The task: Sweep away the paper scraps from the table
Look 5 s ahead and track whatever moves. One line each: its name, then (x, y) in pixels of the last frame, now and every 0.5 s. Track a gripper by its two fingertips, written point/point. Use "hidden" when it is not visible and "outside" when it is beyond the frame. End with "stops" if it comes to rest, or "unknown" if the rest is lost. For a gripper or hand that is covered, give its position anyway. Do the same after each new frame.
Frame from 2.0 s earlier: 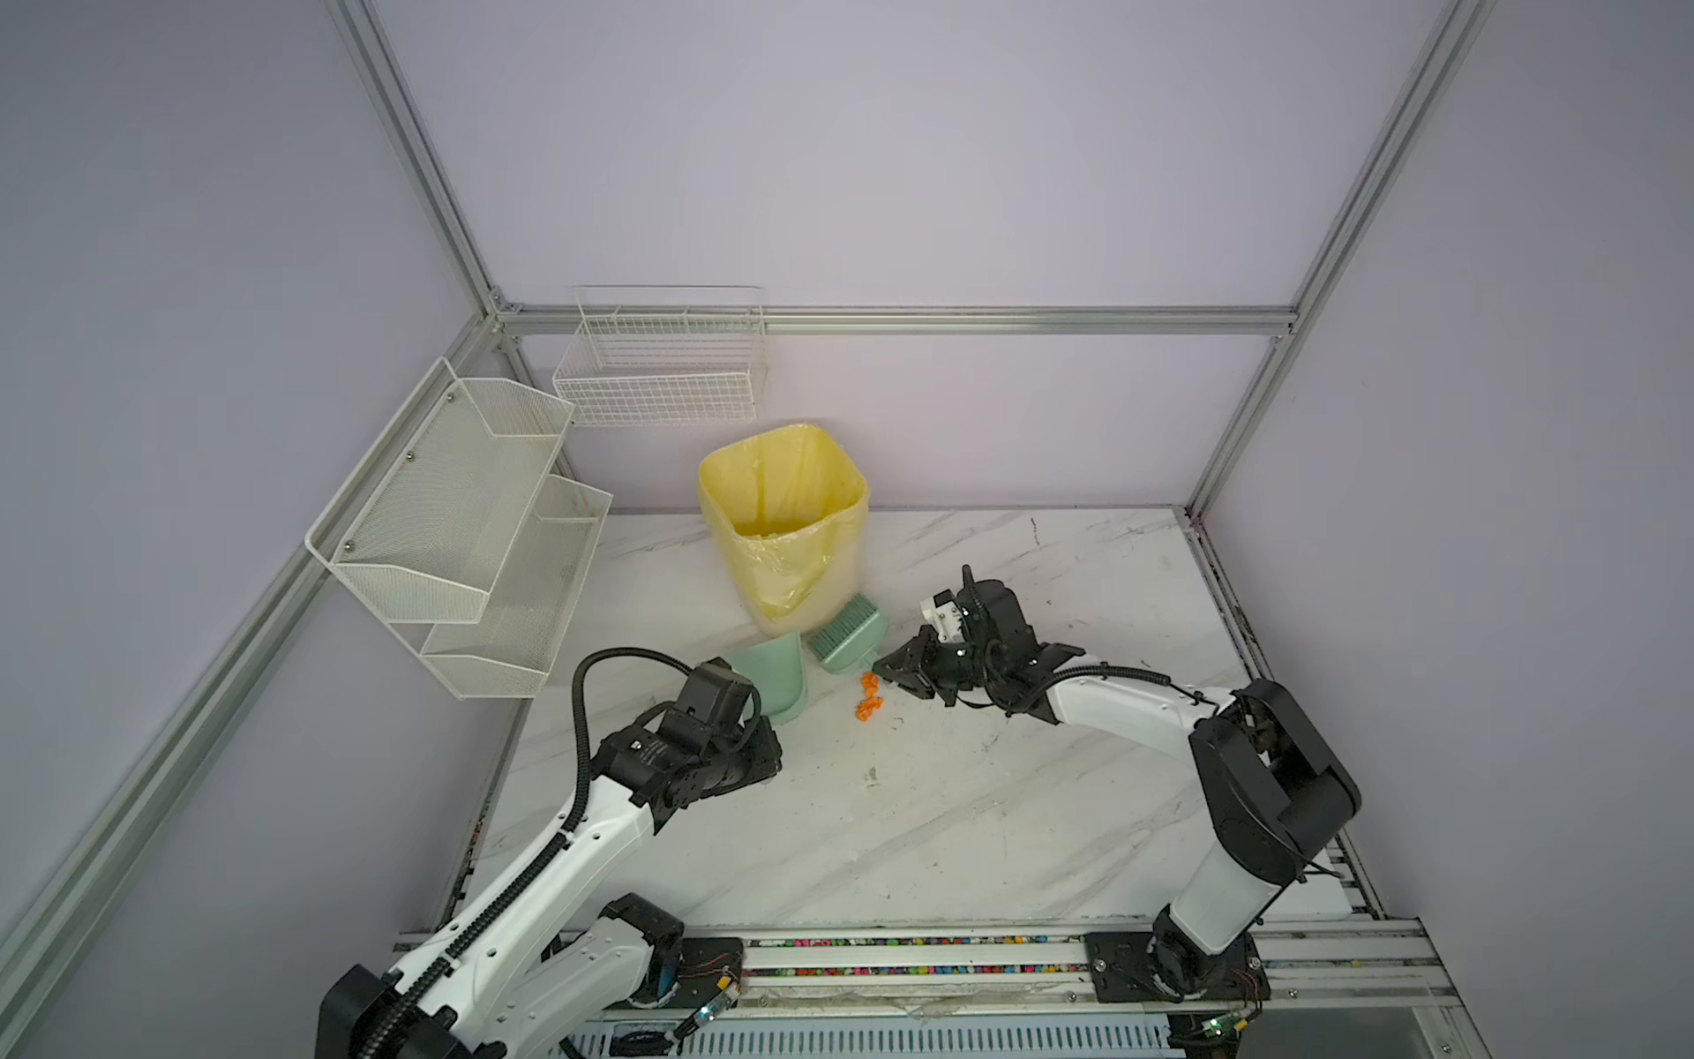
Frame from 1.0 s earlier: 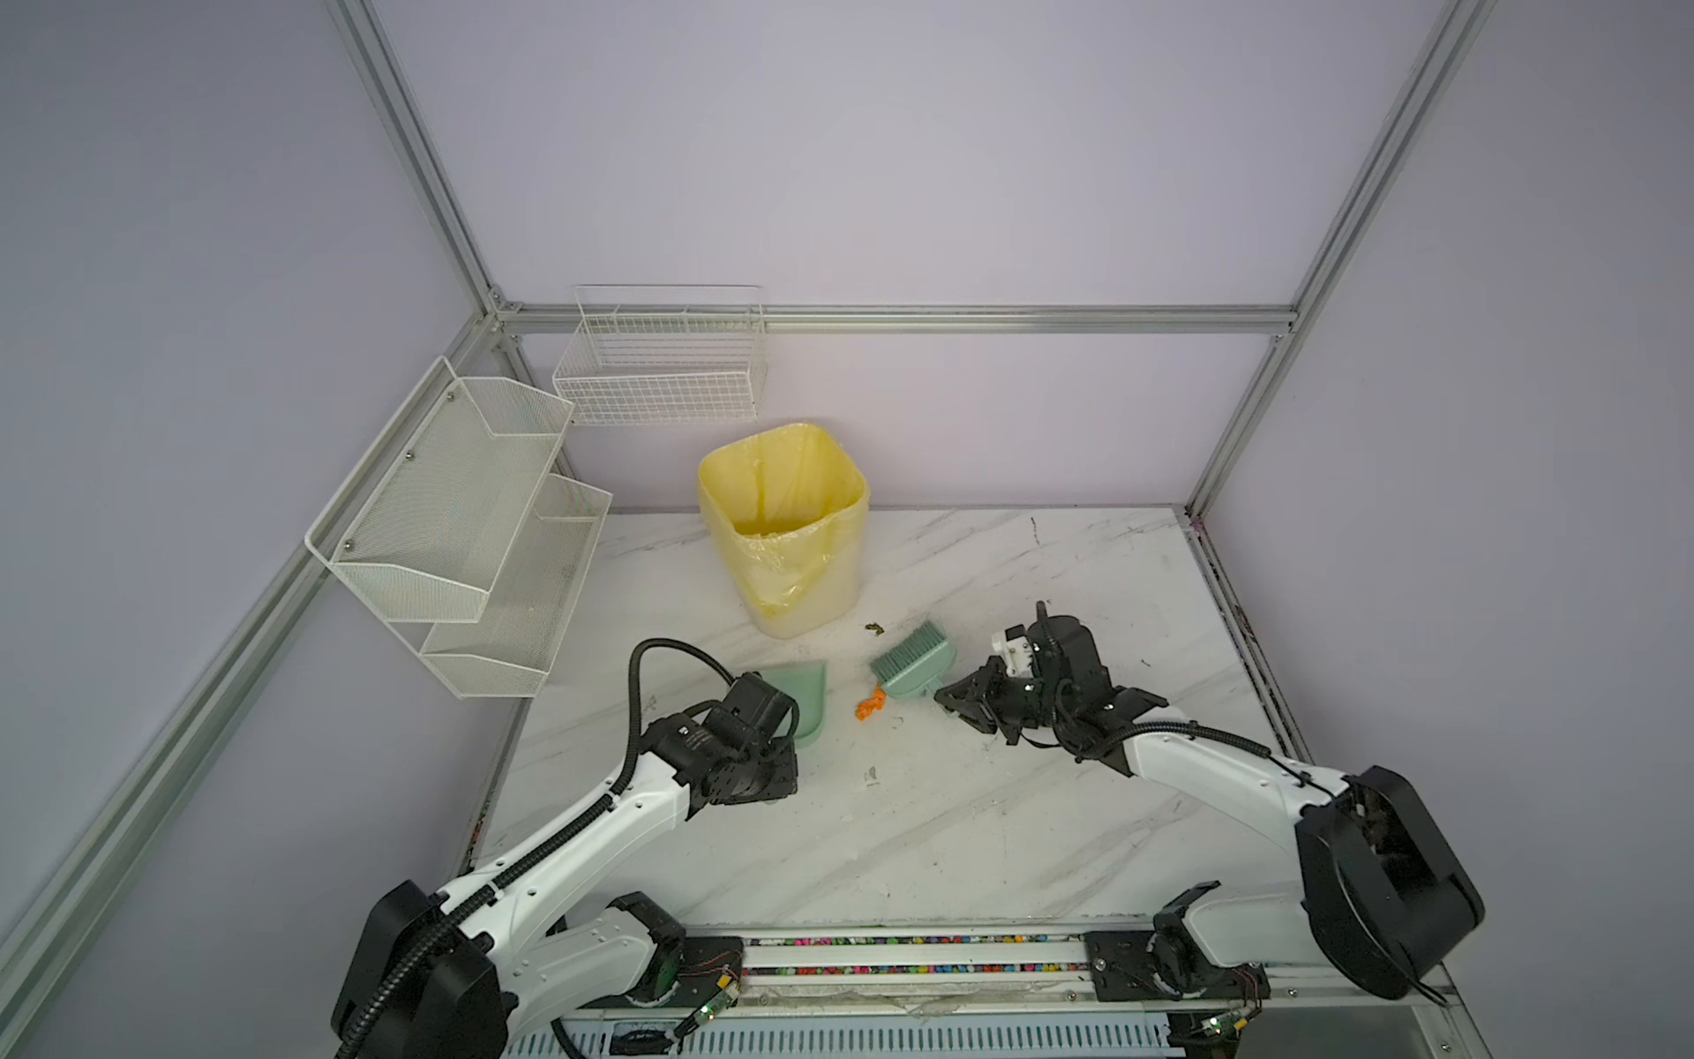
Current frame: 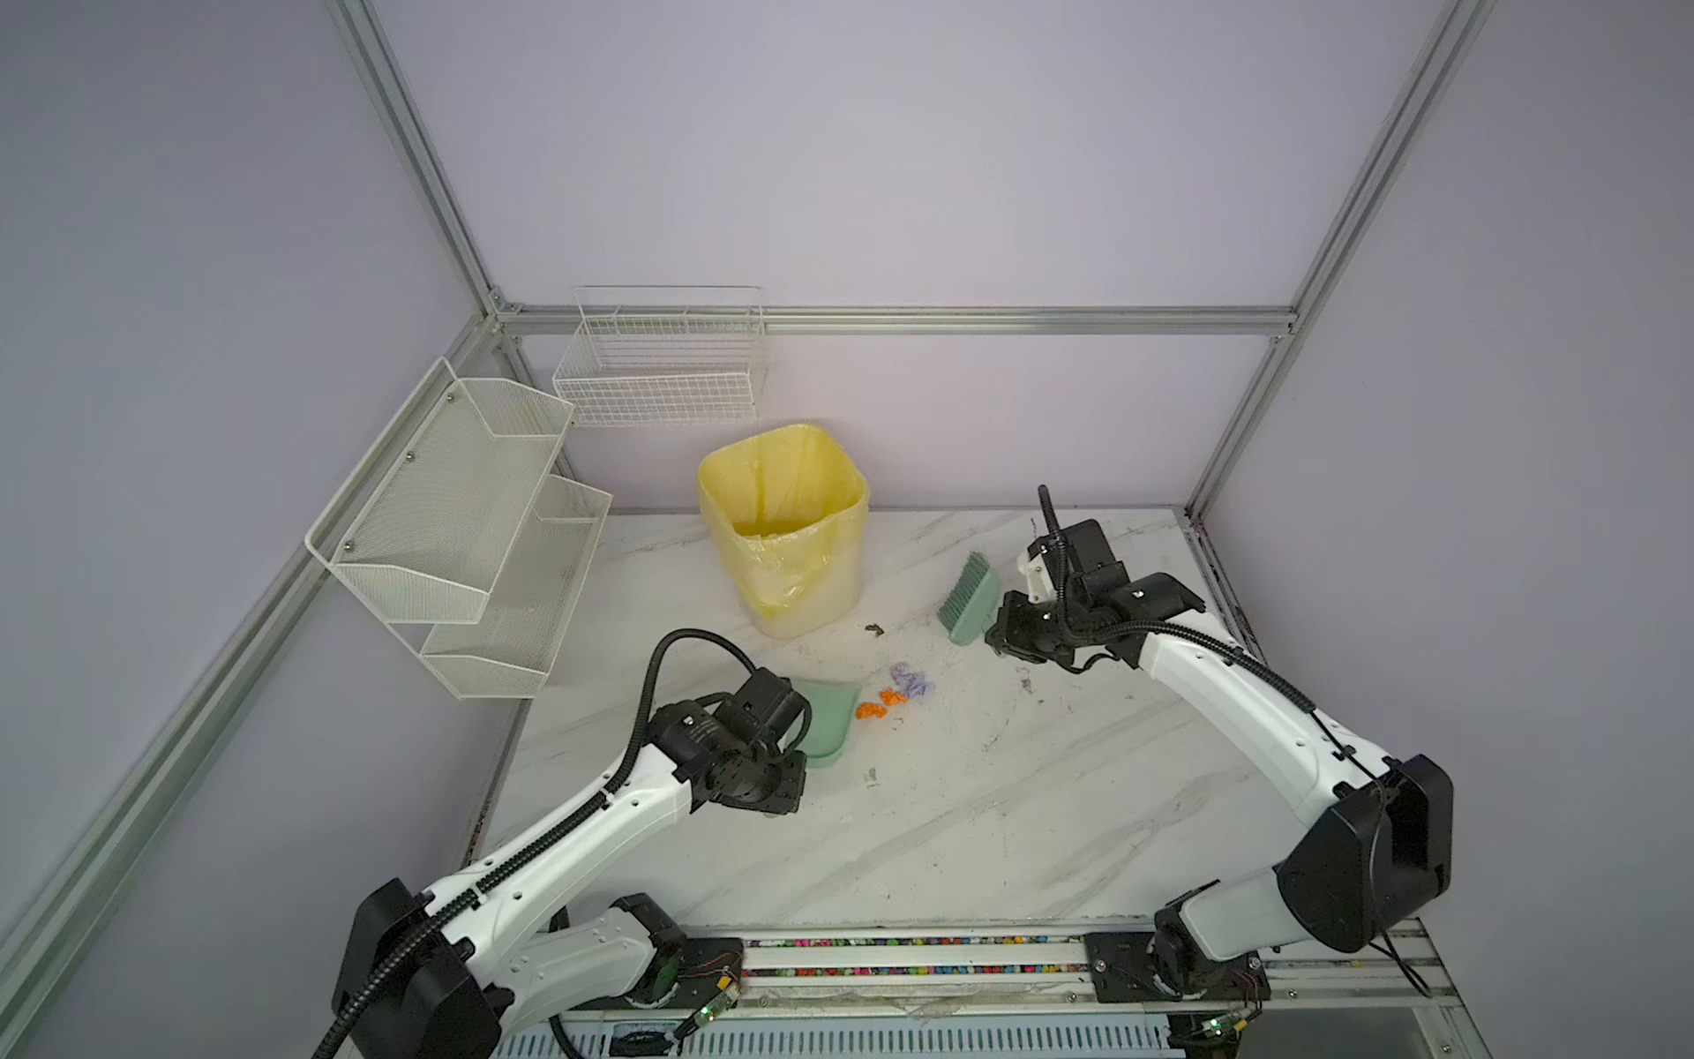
green dustpan: (815, 725) (826, 749) (840, 760) (851, 758) (860, 755) (864, 749) (867, 738) (870, 730) stops
green hand brush: (974, 604) (990, 606) (995, 598) hidden hidden (904, 637) (890, 692) (900, 675) (886, 646) (874, 658) (891, 644)
purple paper scraps: (908, 680) (908, 680) (908, 680) (908, 680) (908, 680) (902, 689) hidden hidden hidden hidden (863, 723)
robot's left gripper: (776, 789)/(792, 791) (781, 808)/(797, 811) (789, 817)/(804, 821) (797, 809)/(812, 814) (809, 801)/(824, 807) (816, 795)/(830, 800) (818, 783)/(833, 787) (823, 779)/(838, 783) stops
robot's right gripper: (986, 637)/(993, 640) (1007, 638)/(1015, 638) (1002, 632)/(1010, 630) (964, 647)/(971, 644) (954, 661)/(960, 657) (928, 668)/(935, 665) (910, 724)/(915, 721) (932, 711)/(939, 709) (903, 665)/(910, 665) (888, 706)/(894, 706) (912, 685)/(918, 686)

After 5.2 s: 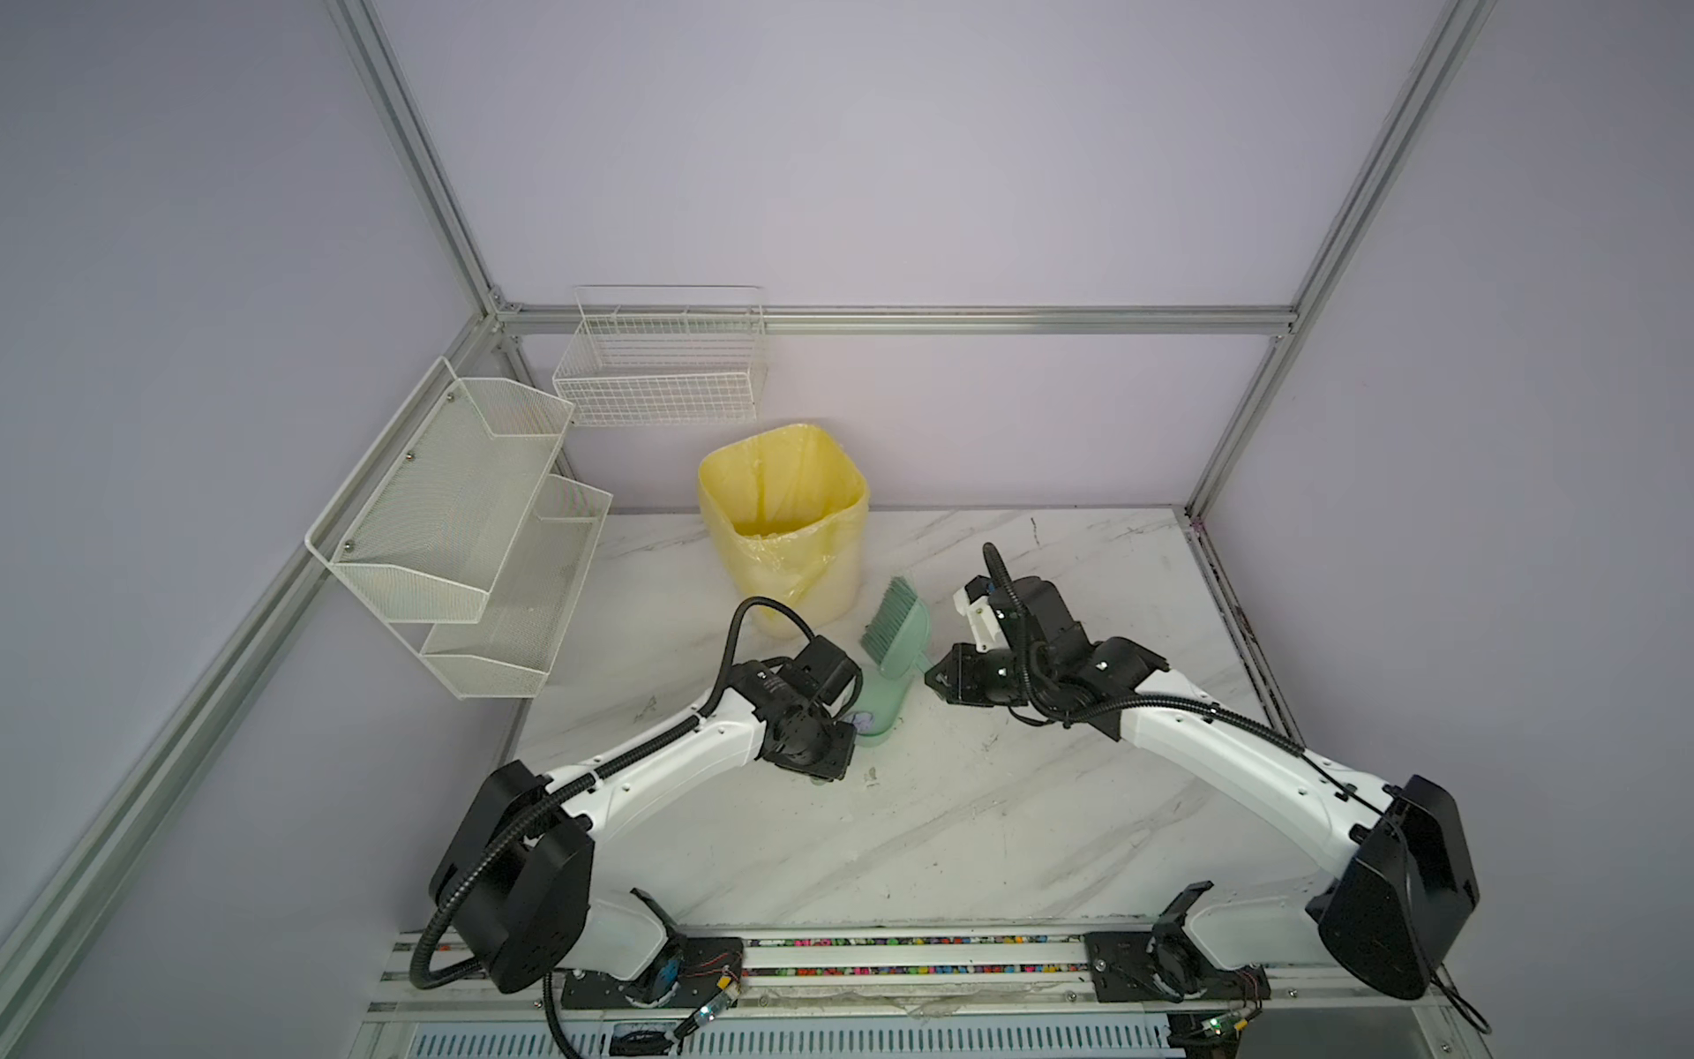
green dustpan: (871, 712) (871, 695) (866, 699) (871, 669) (857, 627) (841, 579) (826, 541) (809, 504) (786, 455) (782, 454) (773, 442)
green hand brush: (900, 633) (957, 608) (976, 606) stops
orange paper scraps: hidden hidden hidden hidden hidden (805, 572) (795, 548) (781, 512) (767, 466) (762, 469) hidden
purple paper scraps: (863, 723) (860, 713) (853, 717) (855, 690) (846, 650) (832, 605) (820, 564) (806, 523) (781, 477) hidden hidden
robot's left gripper: (825, 761)/(840, 764) (826, 753)/(841, 756) (818, 762)/(833, 766) (824, 732)/(839, 736) (826, 704)/(842, 708) (813, 650)/(830, 653) (795, 603)/(812, 603) (797, 573)/(810, 570) (784, 517)/(793, 509) (789, 509)/(789, 498) (787, 494)/(781, 483)
robot's right gripper: (927, 678)/(934, 679) (978, 656)/(984, 658) (989, 654)/(995, 657) stops

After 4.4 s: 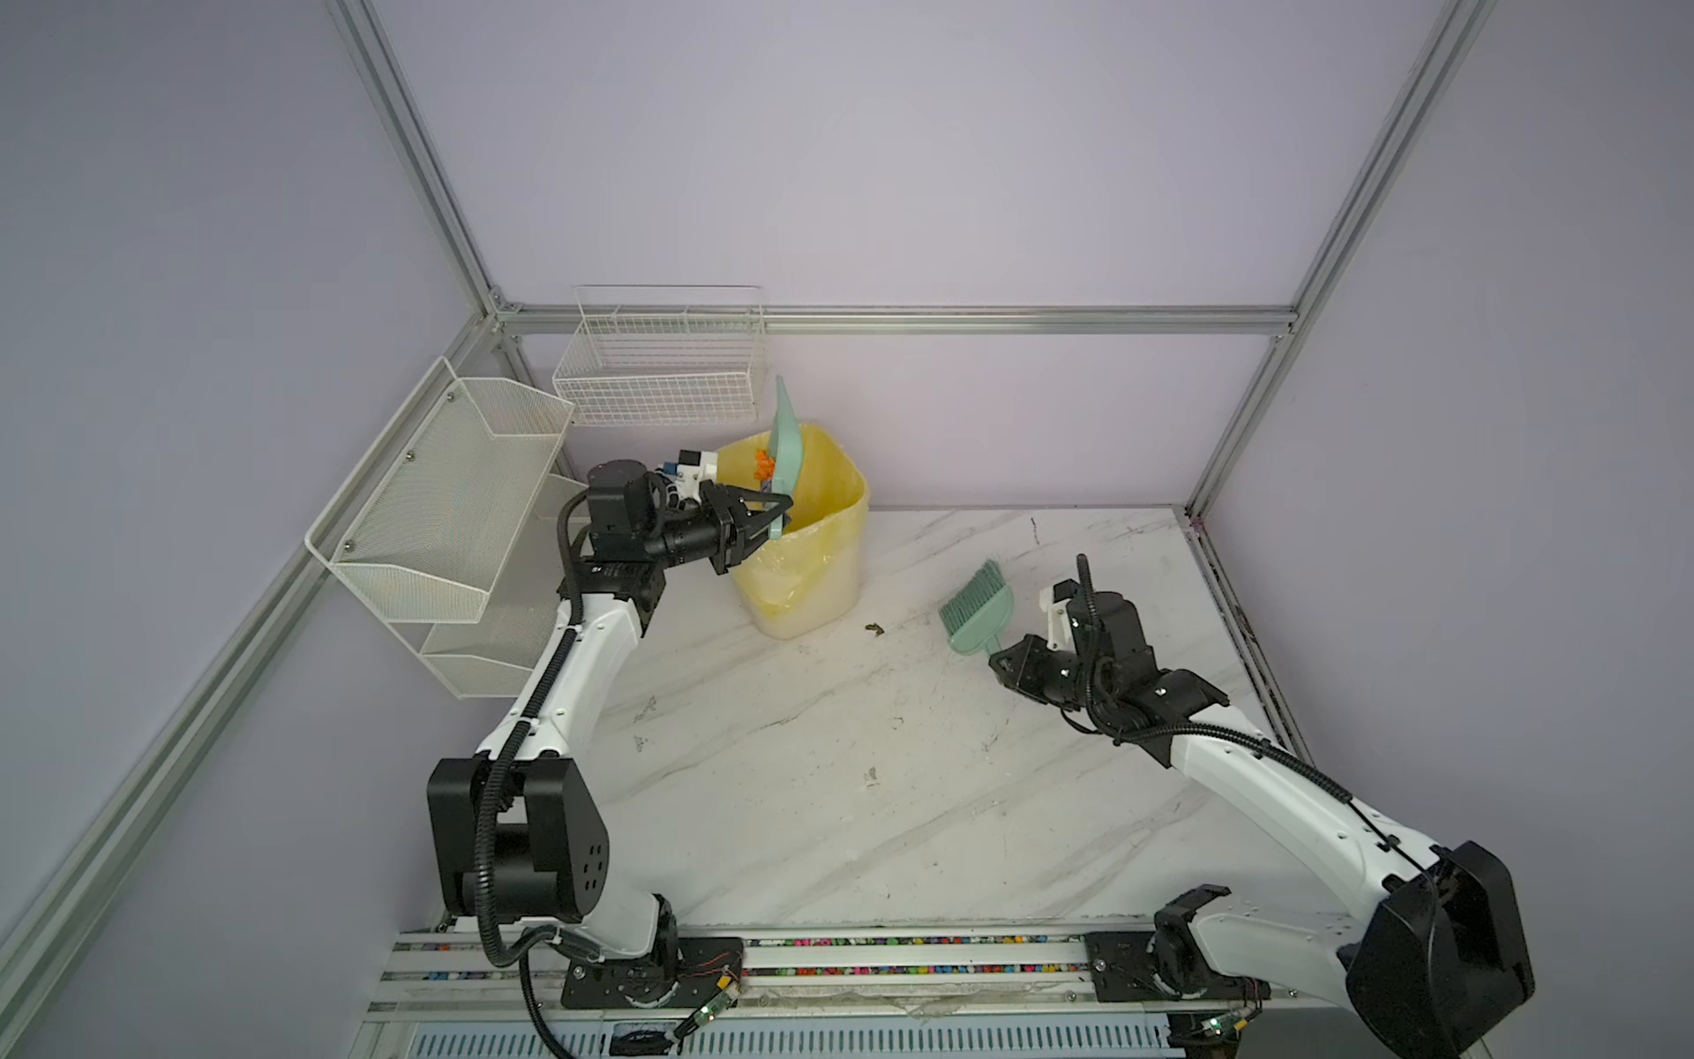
green dustpan: (783, 455) (774, 443) (765, 432) (797, 447) (829, 463) (875, 515) (922, 567) (955, 604) (964, 621) stops
green hand brush: (977, 612) (978, 609) (979, 606) (983, 602) (987, 598) (1019, 583) (1050, 568) (1066, 557) (1034, 560) (1006, 585) (982, 606)
robot's left gripper: (788, 513)/(790, 502) (786, 491)/(781, 480) (784, 489)/(778, 480) (784, 489)/(777, 479) (828, 535)/(830, 525) (886, 591)/(895, 586) (914, 640)/(928, 641) (912, 656)/(927, 660) stops
robot's right gripper: (992, 660)/(997, 663) (992, 660)/(997, 662) (994, 657)/(999, 660) (994, 656)/(999, 659) (1000, 647)/(1005, 650) (1040, 625)/(1045, 629) (1066, 613)/(1071, 617) (1068, 609)/(1073, 613) (1045, 607)/(1049, 610) (1019, 628)/(1022, 631) (999, 643)/(1002, 647)

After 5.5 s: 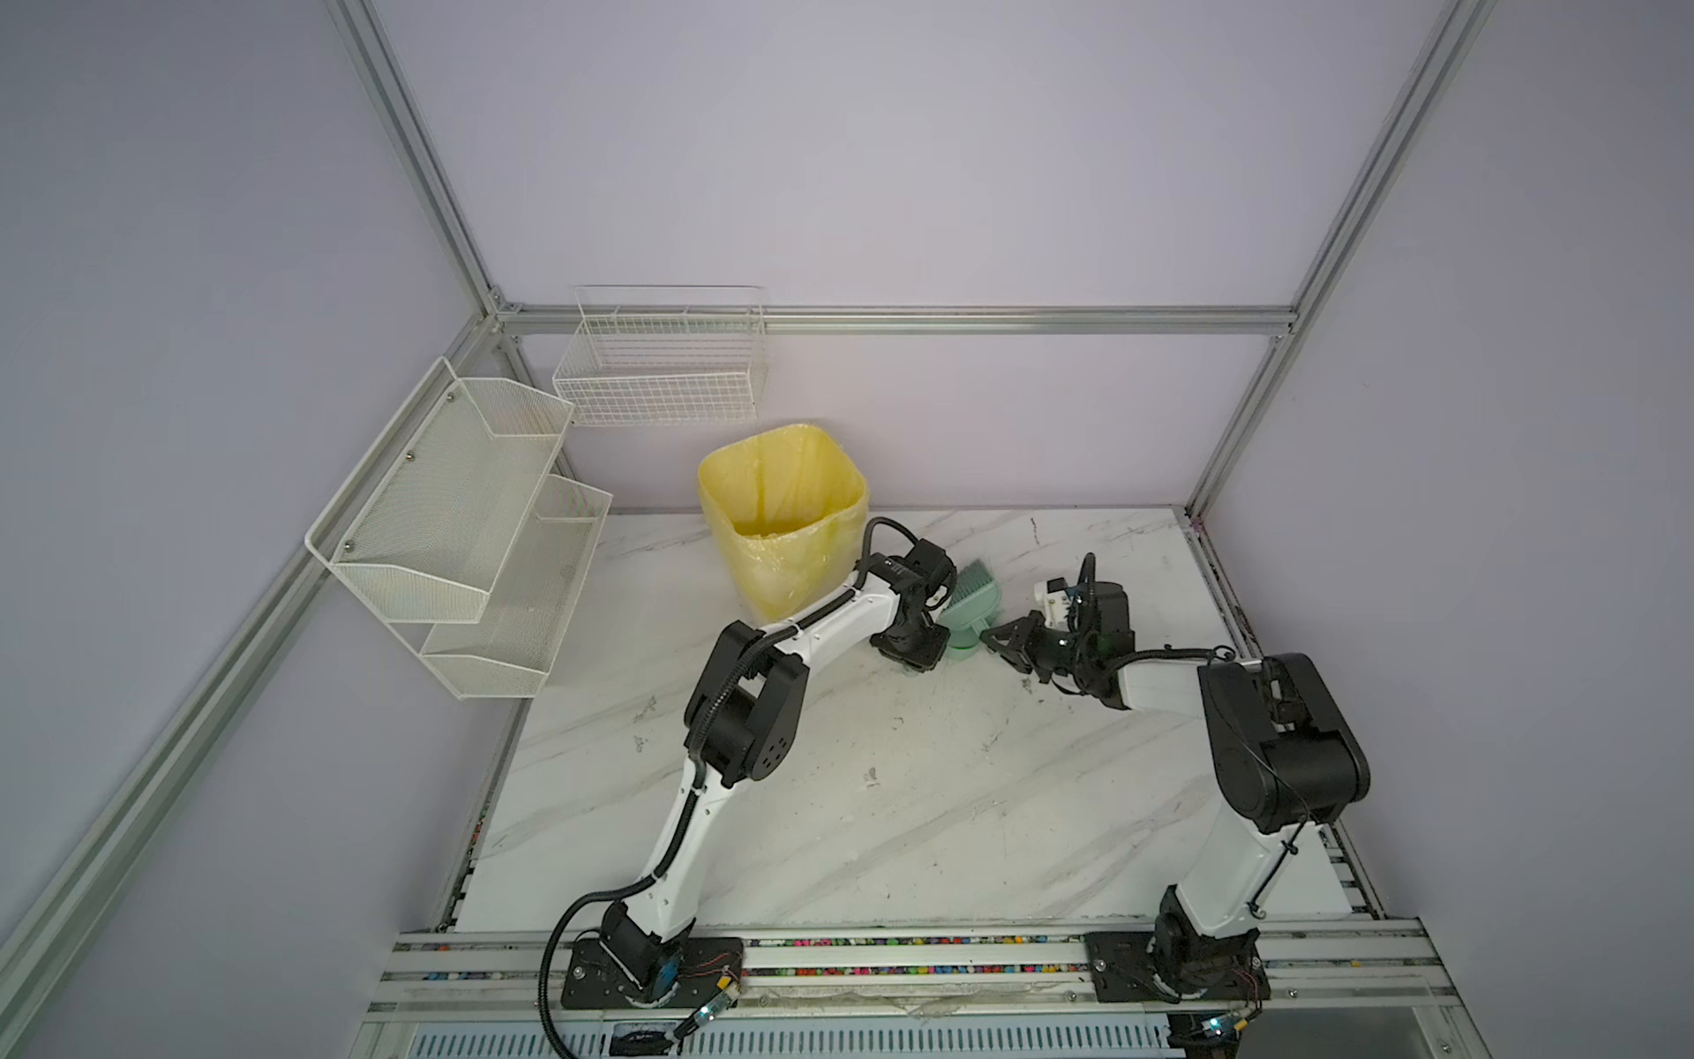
robot's left gripper: (917, 659)/(930, 665) (908, 653)/(934, 663) (906, 624)/(941, 638) (877, 629)/(936, 648) (812, 659)/(882, 670) (706, 666)/(779, 654) (627, 680)/(697, 653) (612, 681)/(680, 661) (634, 670)/(699, 660) stops
robot's right gripper: (981, 636)/(984, 640) (975, 627)/(983, 637) (983, 637)/(999, 654) (1004, 614)/(1042, 645) (1026, 602)/(1068, 633) (1060, 586)/(1109, 614) (1098, 599)/(1153, 630) (1114, 590)/(1174, 620) (1122, 594)/(1188, 621) stops

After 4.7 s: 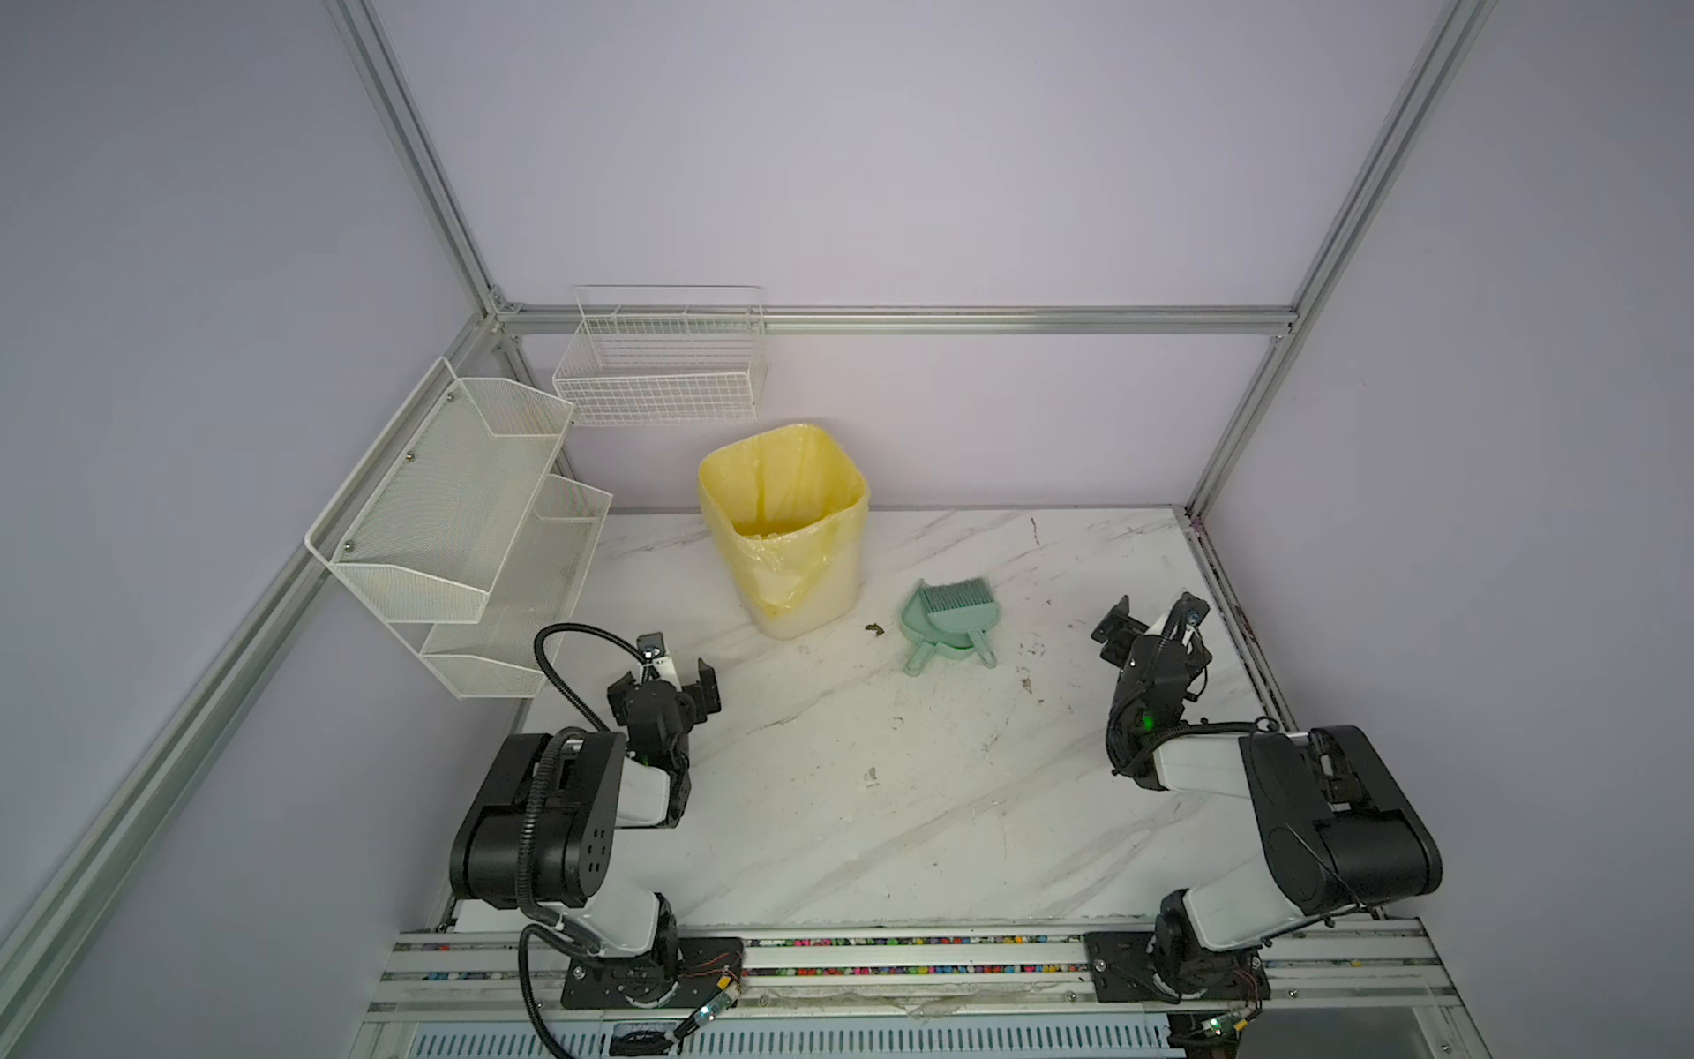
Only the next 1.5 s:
robot's right gripper: (1125, 599)/(1188, 629) (1124, 599)/(1186, 628) (1107, 605)/(1171, 627) (1091, 607)/(1156, 622)

